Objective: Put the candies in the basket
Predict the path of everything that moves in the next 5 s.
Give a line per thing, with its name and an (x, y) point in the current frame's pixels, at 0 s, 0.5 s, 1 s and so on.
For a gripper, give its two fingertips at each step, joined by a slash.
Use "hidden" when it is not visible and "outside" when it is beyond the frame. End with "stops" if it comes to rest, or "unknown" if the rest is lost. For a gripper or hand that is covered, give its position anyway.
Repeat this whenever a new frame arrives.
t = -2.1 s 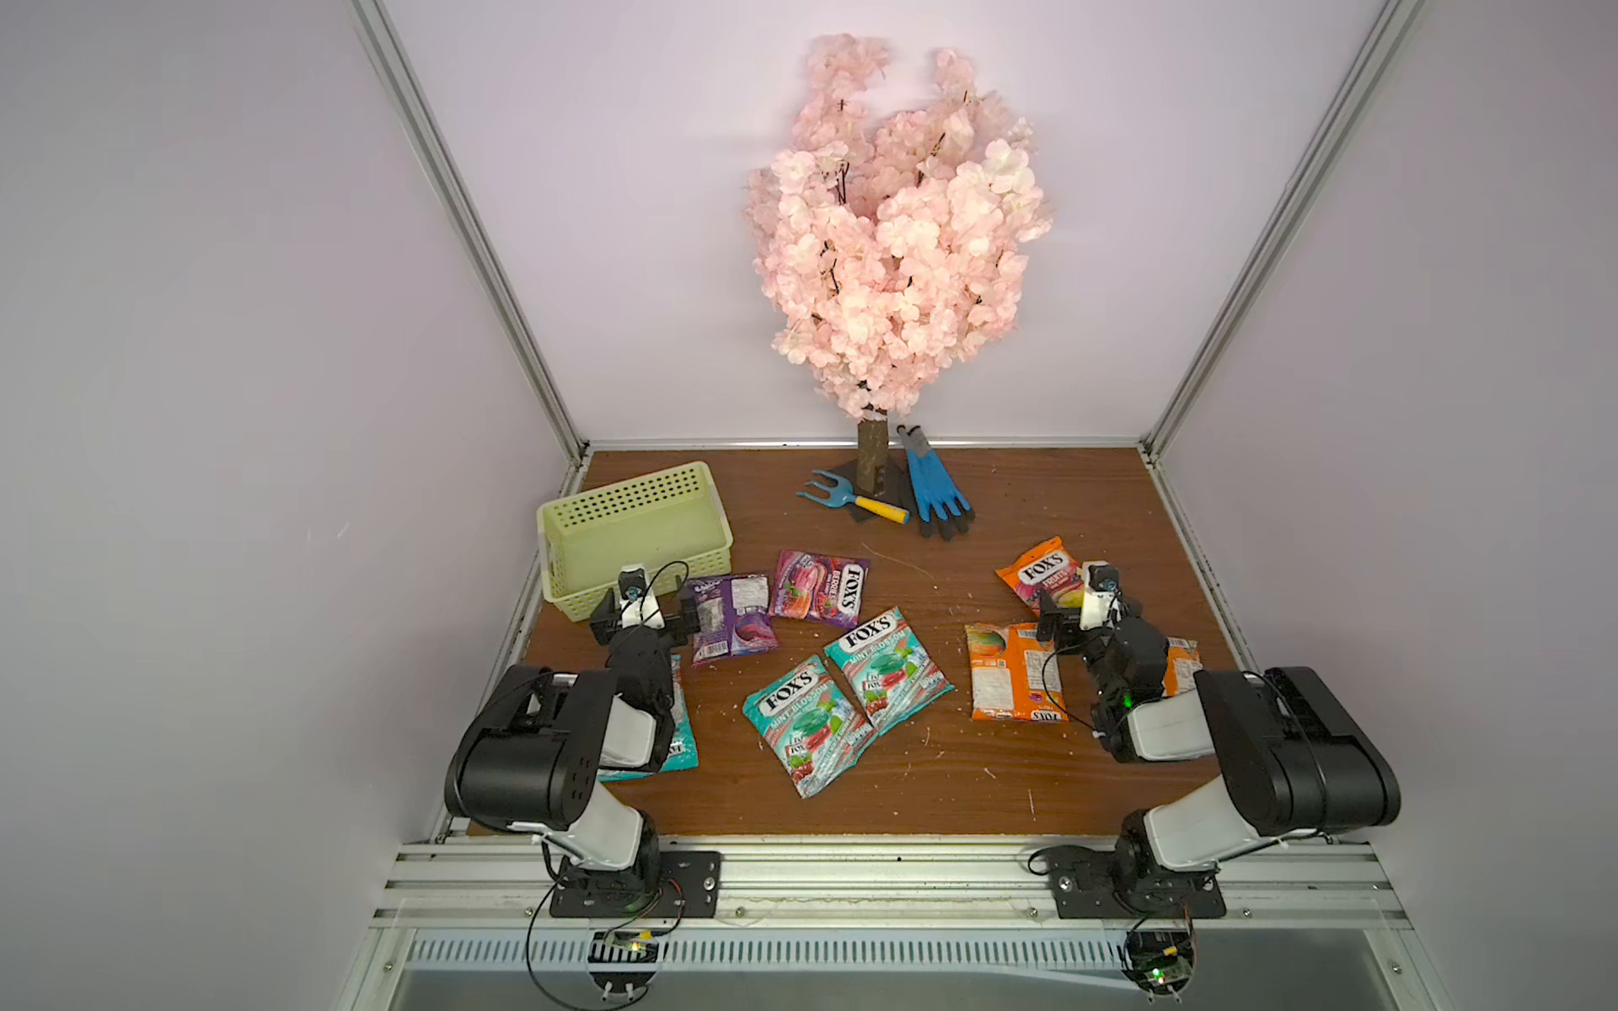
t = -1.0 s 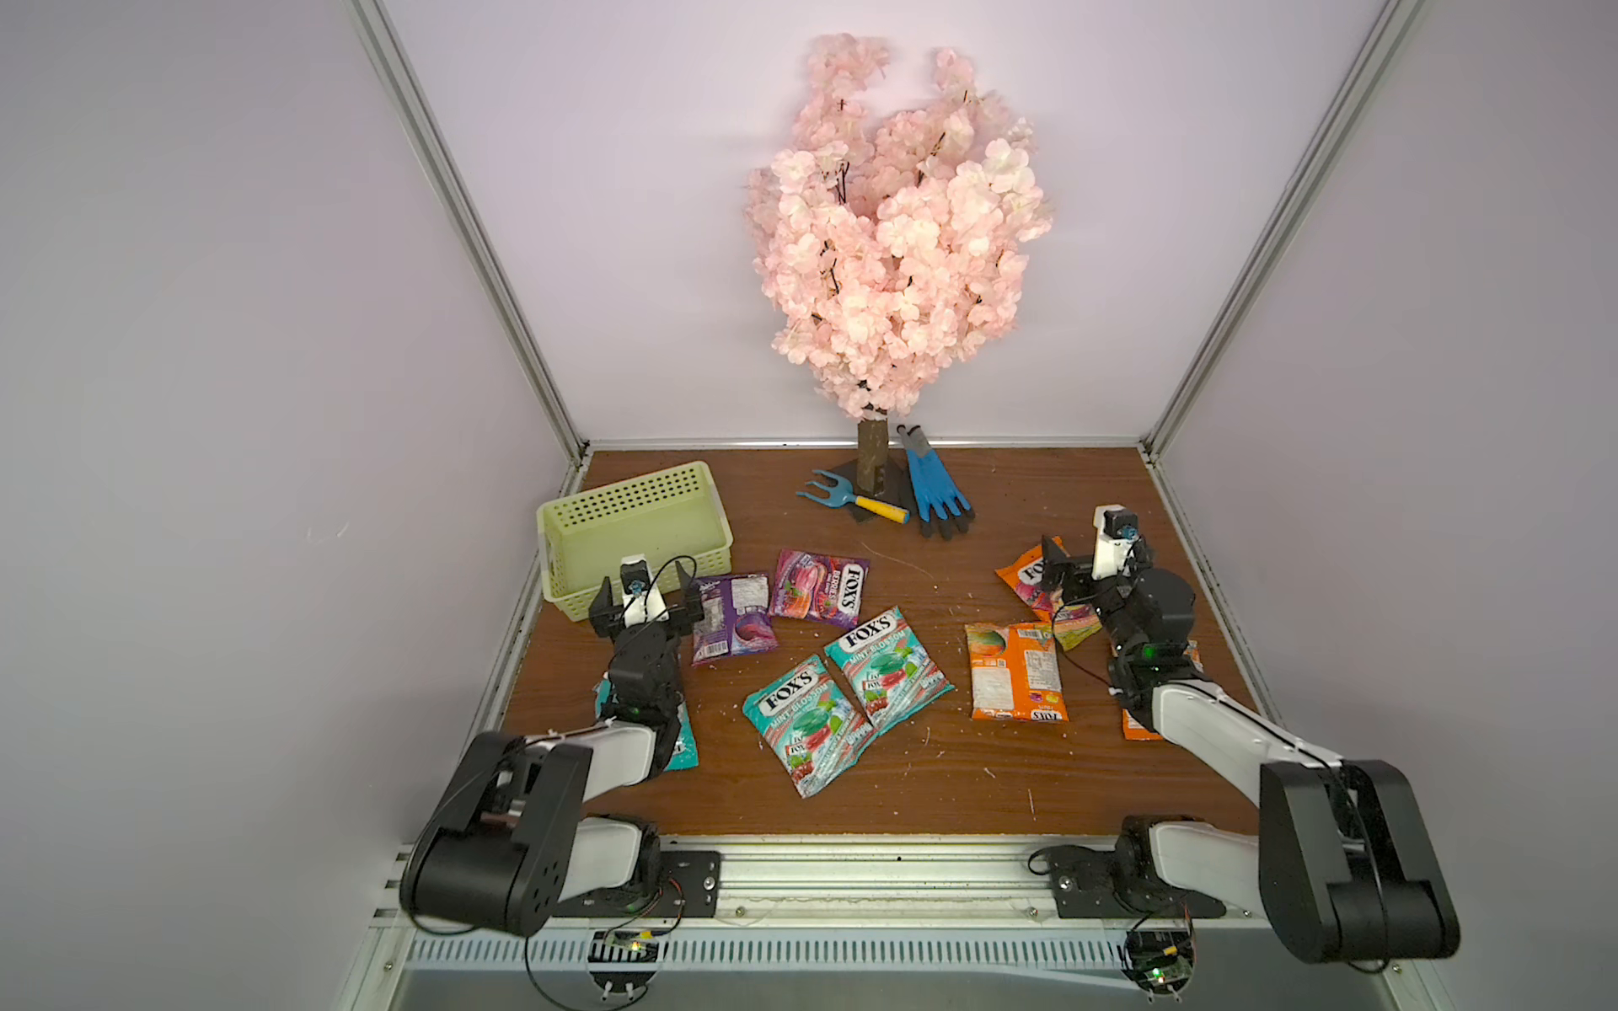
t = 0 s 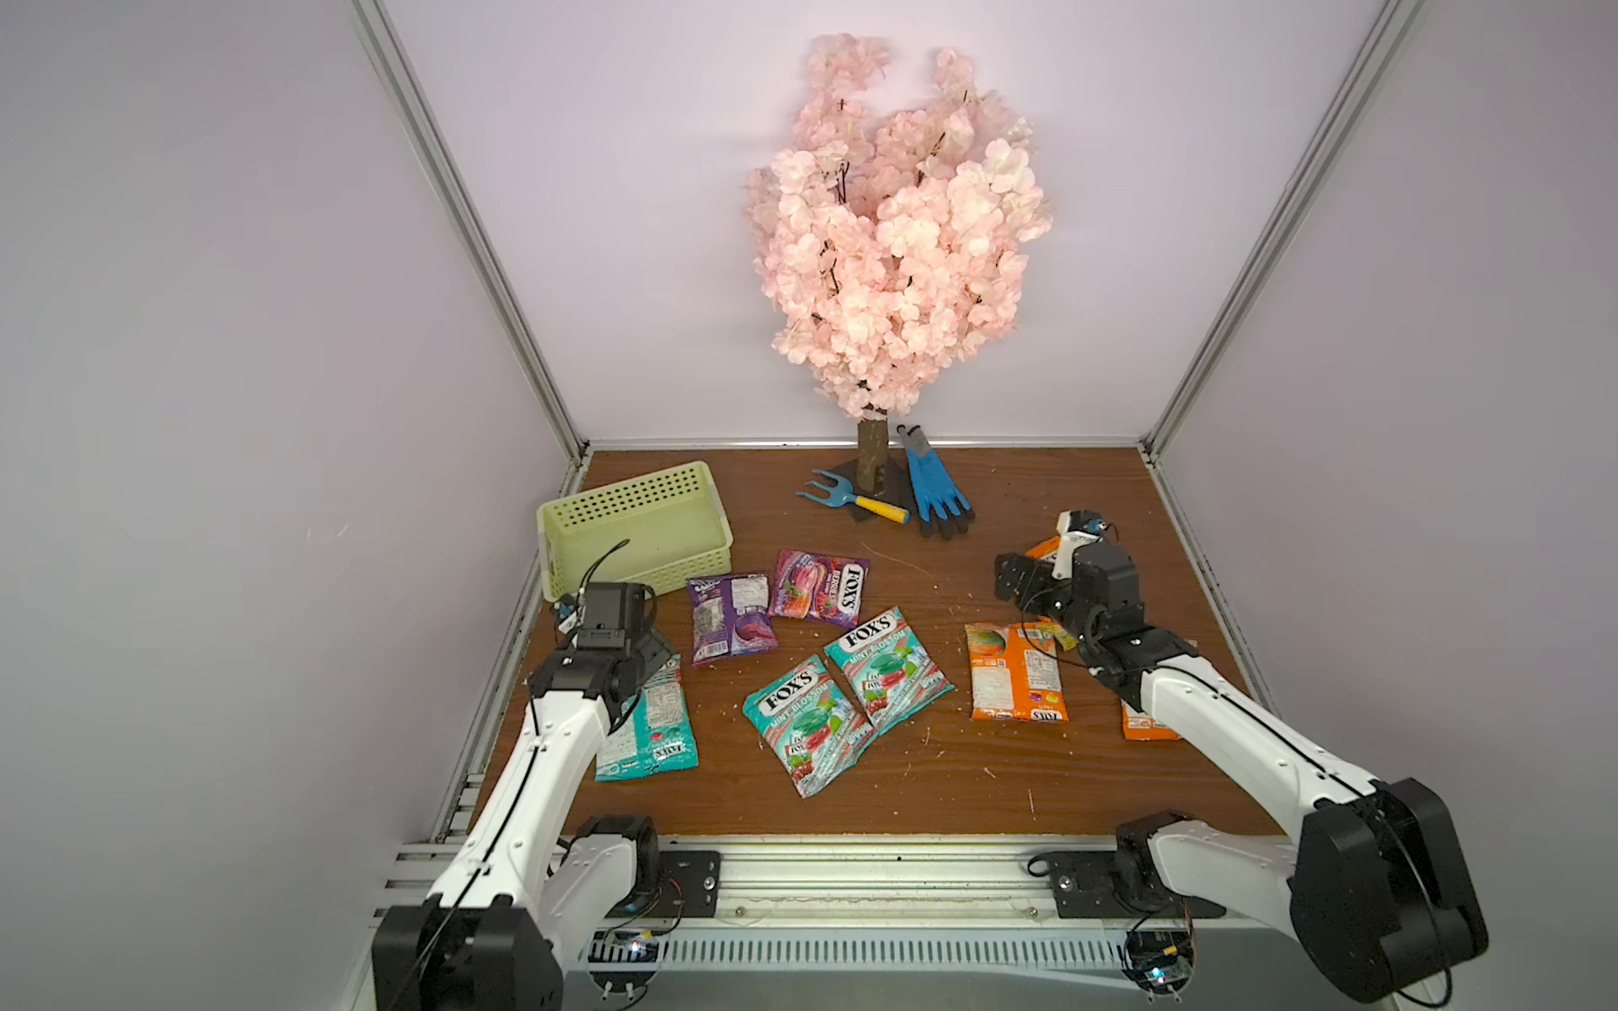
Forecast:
teal Fox's candy bag: (645, 718) (645, 718) (645, 718) (644, 716) (635, 698) (621, 663) (603, 589) (607, 556) (613, 550) stops
robot's left gripper: (609, 682)/(647, 644) (639, 763)/(661, 725) (640, 790)/(647, 761) (641, 780)/(644, 762) (633, 711)/(634, 710) (601, 617)/(601, 615) (565, 528)/(566, 526) (566, 512)/(566, 510) (563, 503)/(563, 502) (555, 504)/(570, 482) (598, 519)/(636, 523)
robot's right gripper: (999, 557)/(1054, 570) (978, 596)/(1036, 600) (978, 591)/(1036, 595) (977, 590)/(1034, 594) (976, 590)/(1033, 593) (976, 589)/(1032, 592) (960, 596)/(1016, 595) (952, 601)/(1009, 595) stops

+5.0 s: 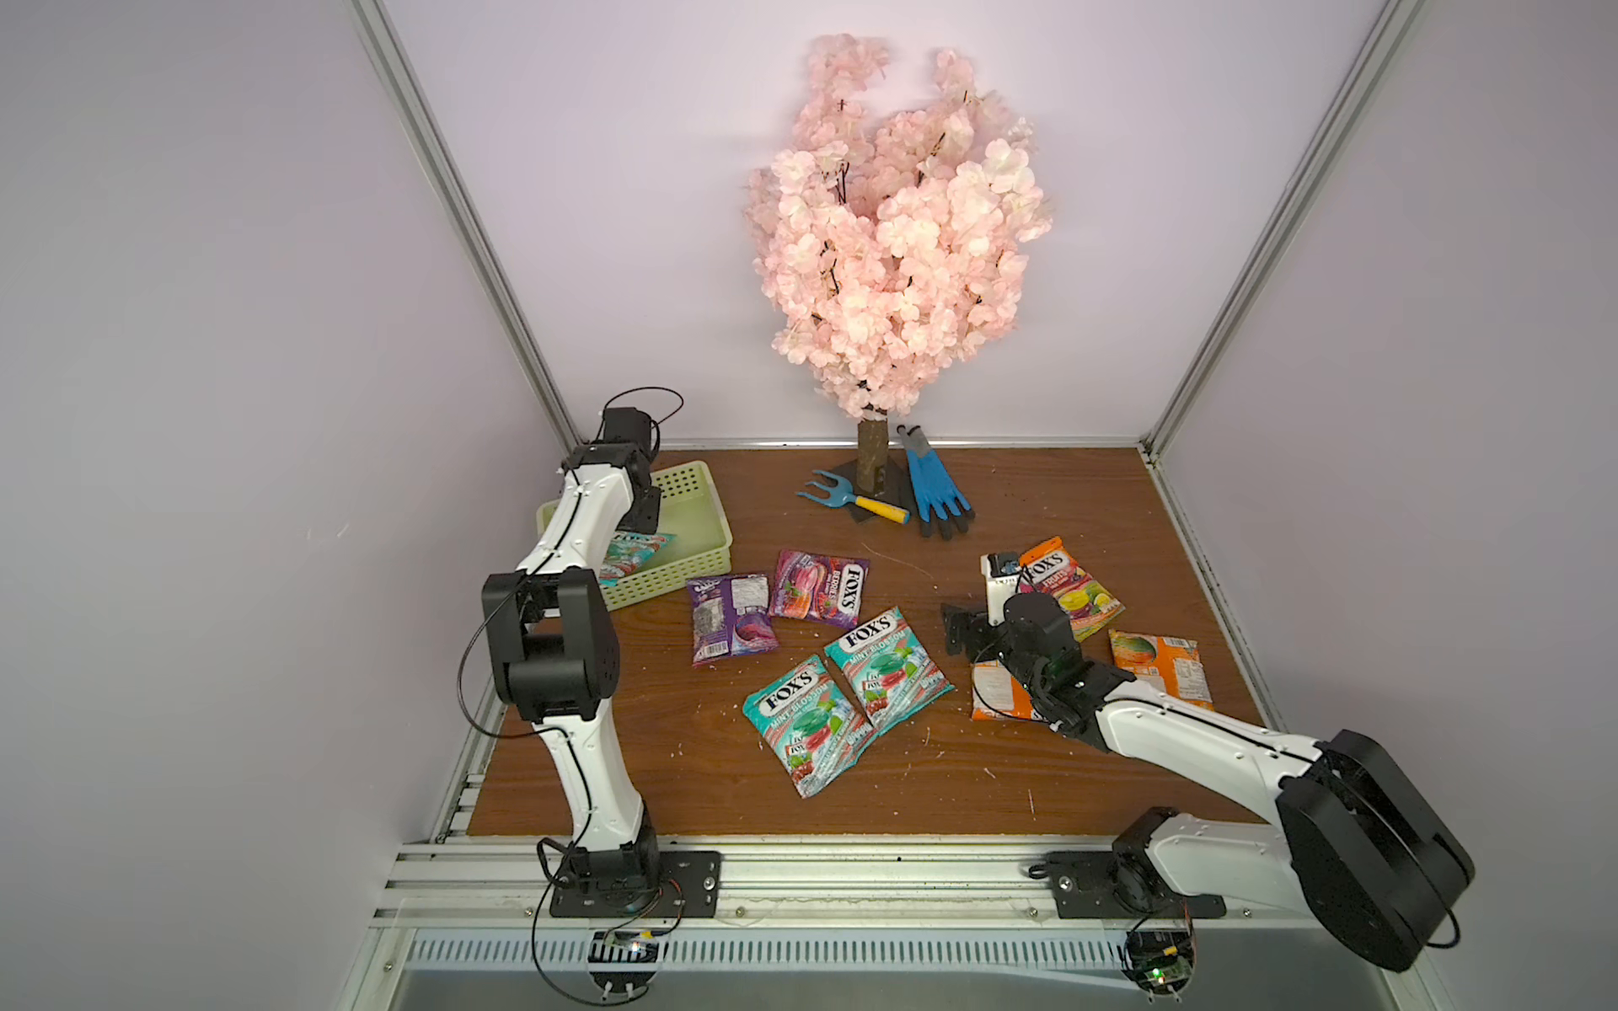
robot's left gripper: (598, 519)/(636, 523) (622, 537)/(658, 549) (631, 536)/(633, 536) (619, 512)/(620, 512) (606, 531)/(632, 529) (651, 489)/(684, 498) (733, 622)/(743, 648) (723, 627)/(729, 660) (730, 631)/(734, 663) (729, 637)/(730, 639) (716, 591)/(717, 593)

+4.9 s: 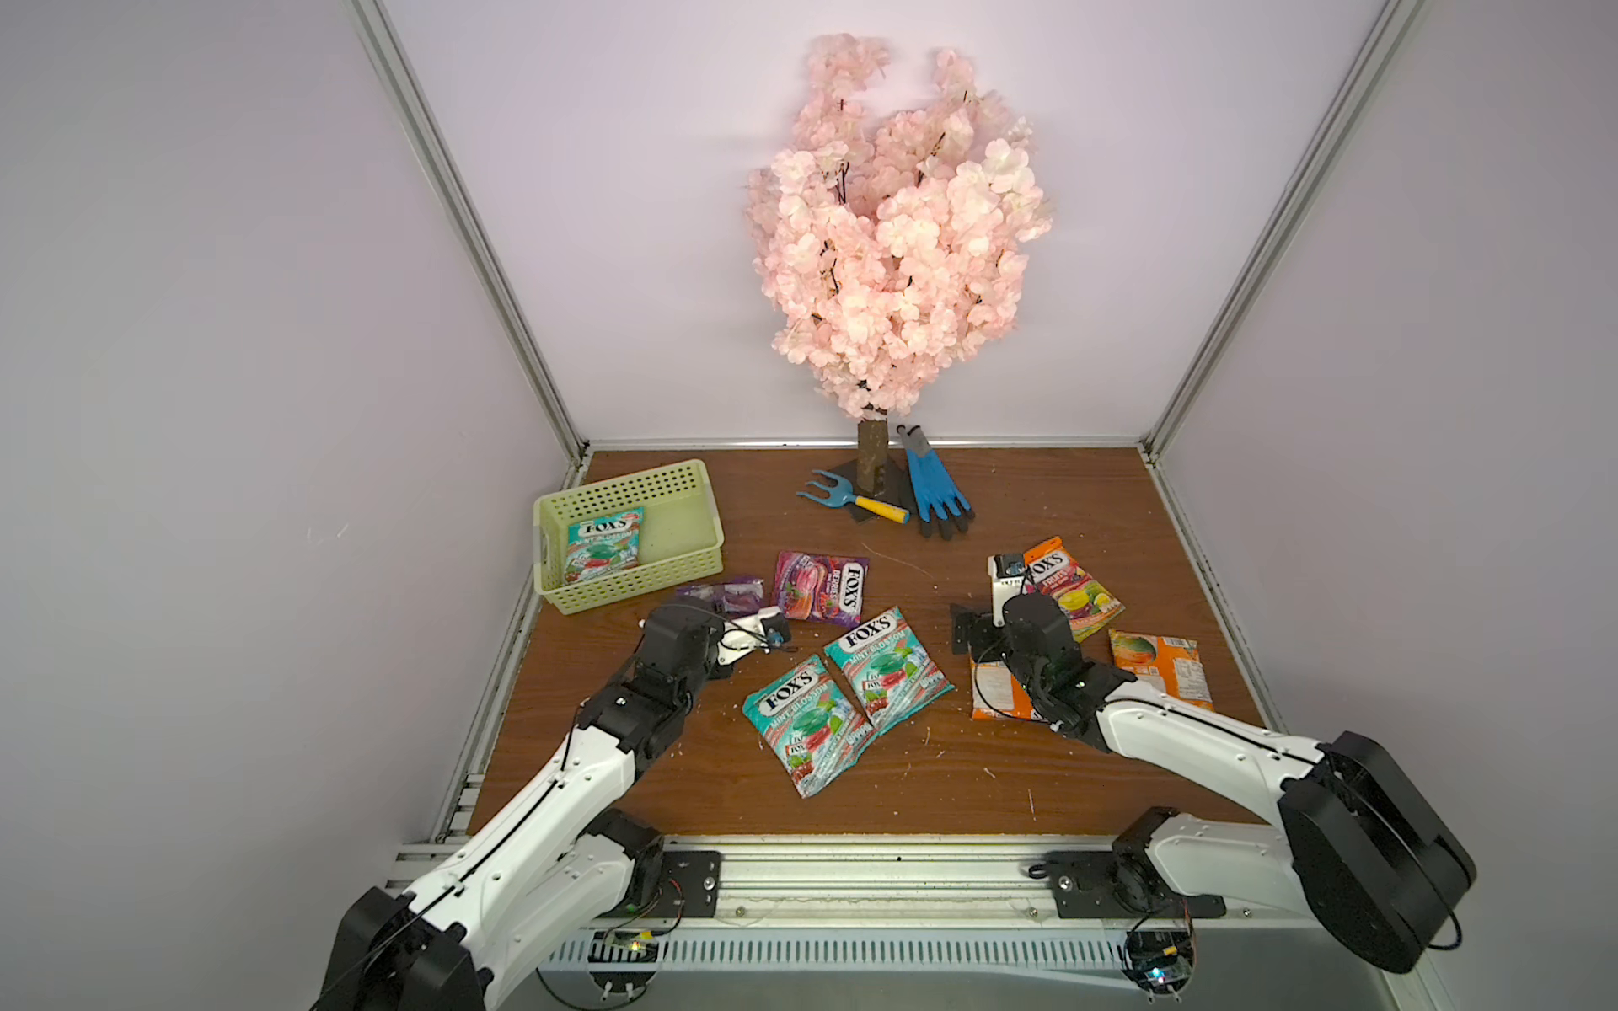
purple Fox's candy bag: (720, 602) hidden (683, 508) (661, 519) (647, 516) (630, 518) (641, 509) (645, 516) (650, 531) stops
robot's left gripper: (719, 606)/(720, 608) (692, 526)/(693, 528) (661, 514)/(662, 515) (643, 512)/(645, 512) (642, 499)/(644, 499) (626, 513)/(627, 511) (628, 491)/(628, 490) (643, 518)/(641, 514) (643, 529)/(637, 486) (572, 487)/(604, 456) (597, 537)/(637, 524)

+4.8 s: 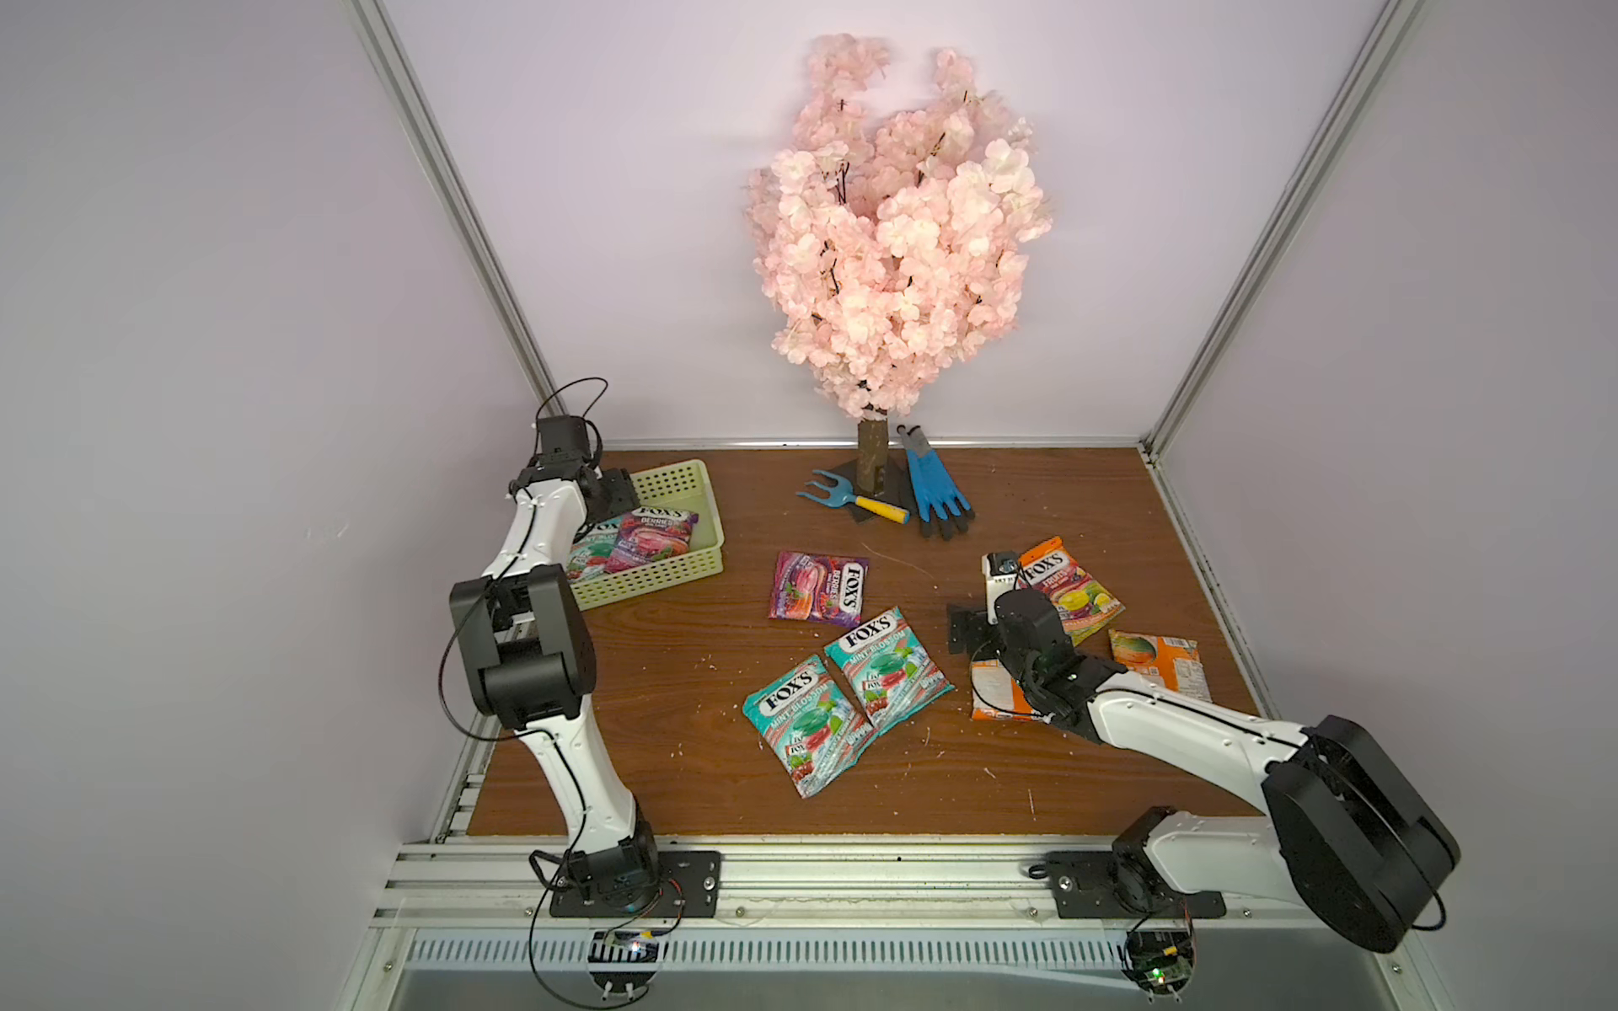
pink-purple Fox's candy bag: (819, 589) (819, 589) (819, 589) (819, 589) (819, 589) (819, 591) (819, 595) (818, 598) (817, 600) (810, 579) (795, 522)
robot's left gripper: (586, 512)/(627, 496) (616, 546)/(649, 535) (639, 559)/(669, 541) (669, 519)/(706, 517) (765, 557)/(801, 562) (783, 575)/(810, 574) (789, 556)/(817, 561) (796, 548)/(818, 570) (803, 561)/(822, 580) (799, 568)/(800, 569) (793, 506)/(793, 507)

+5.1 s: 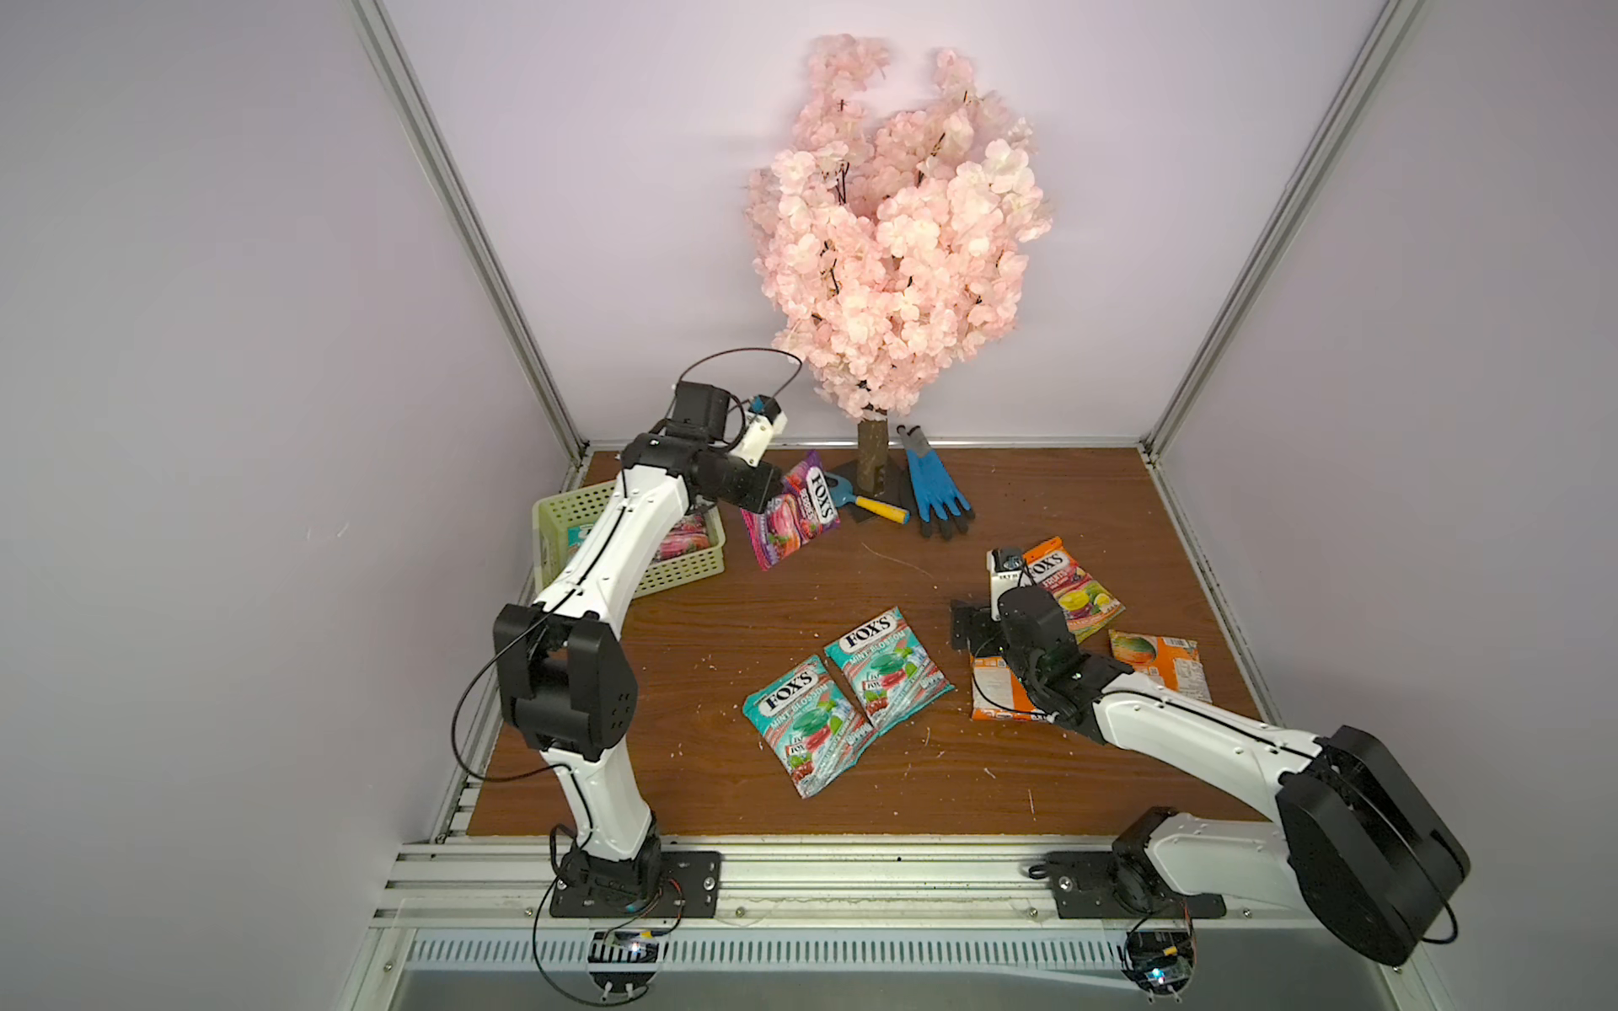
pink-purple Fox's candy bag: (791, 511) (632, 521) (635, 513) (606, 538) (594, 548) stops
robot's left gripper: (777, 488)/(778, 488) (629, 498)/(631, 498) (618, 486)/(619, 485) (569, 552)/(570, 551) (554, 565)/(577, 551) (533, 526)/(560, 508) (684, 622)/(699, 609) (737, 717)/(751, 703) (752, 702)/(764, 691) (759, 701)/(771, 689) (768, 711)/(778, 702)
robot's right gripper: (951, 603)/(1011, 595) (951, 602)/(1012, 594) (951, 602)/(1012, 594) (950, 603)/(1010, 595) (950, 605)/(1010, 596) (949, 606)/(1010, 597) (942, 613)/(1000, 603) (872, 635)/(903, 618) (842, 713)/(864, 693) stops

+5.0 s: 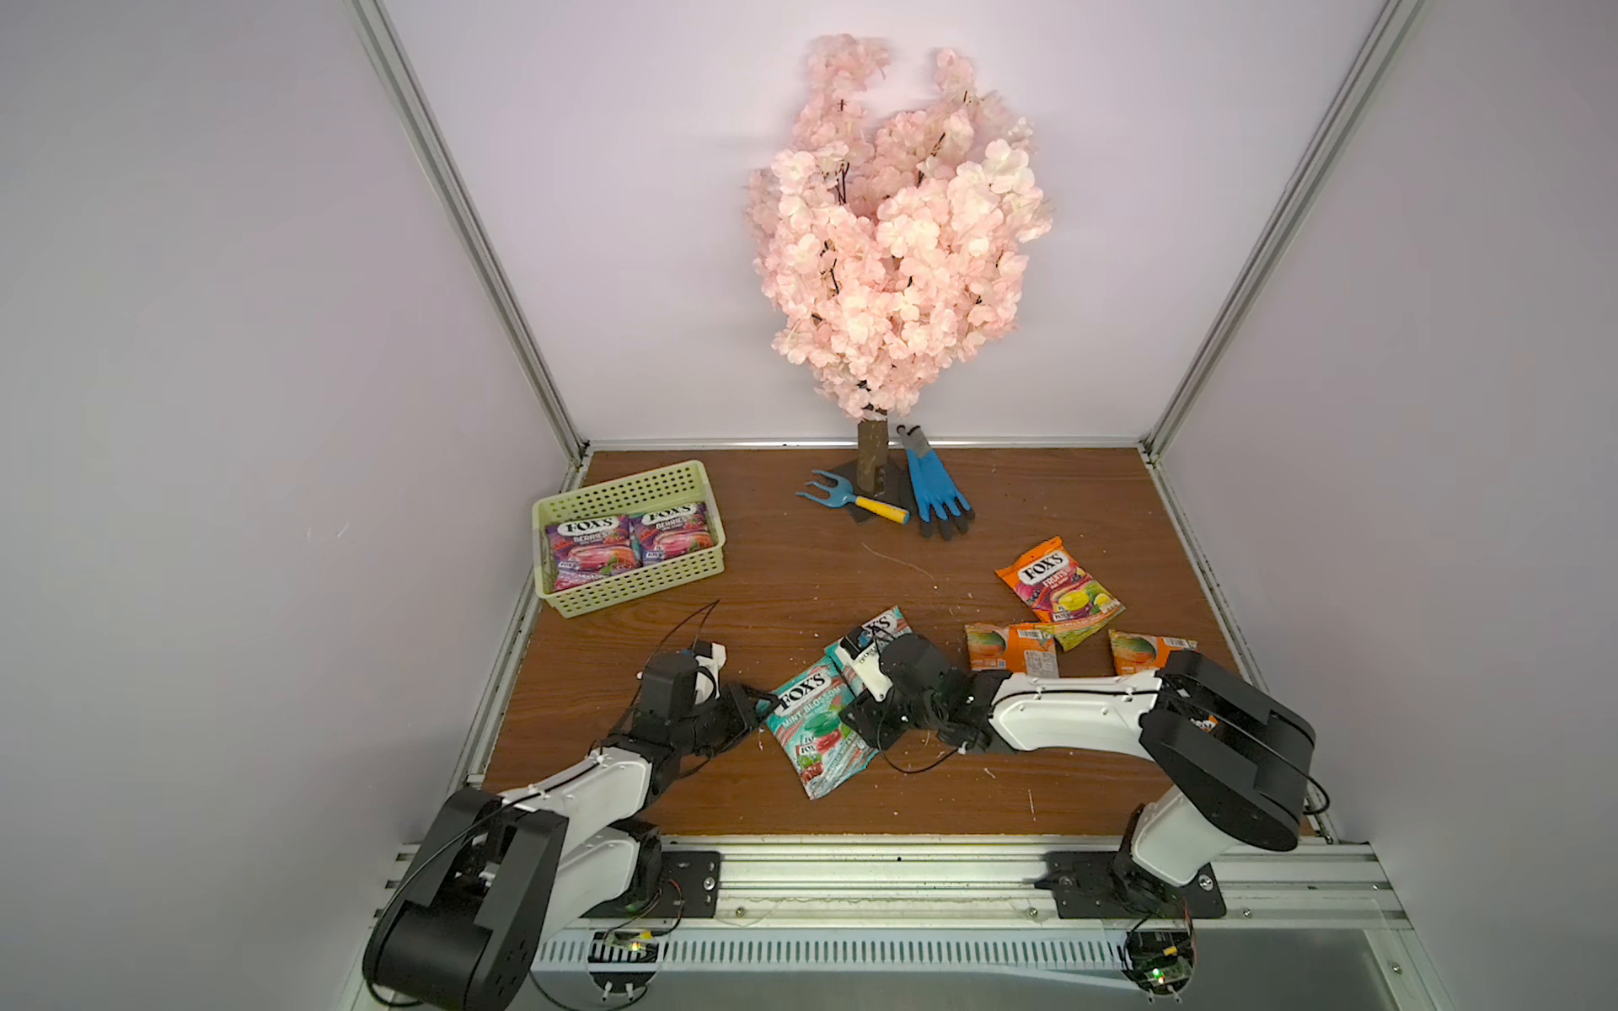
teal Fox's candy bag: (819, 728) (817, 693) (741, 554) (679, 542) (668, 522) stops
robot's left gripper: (769, 711)/(778, 703) (775, 655)/(775, 654) (740, 519)/(742, 519) (667, 492)/(669, 492) (668, 477)/(669, 477) (674, 454)/(674, 454) (646, 503)/(648, 503) (599, 482)/(627, 475) (741, 554)/(760, 548) (825, 626)/(843, 616) (841, 647)/(861, 637)
robot's right gripper: (843, 714)/(863, 697) (844, 701)/(870, 681) (903, 595)/(956, 575) (913, 605)/(970, 586) (912, 605)/(970, 585) (909, 608)/(966, 589) (911, 607)/(969, 588) (910, 614)/(967, 596) (909, 618)/(946, 607) (909, 636)/(936, 628) (915, 639)/(943, 633)

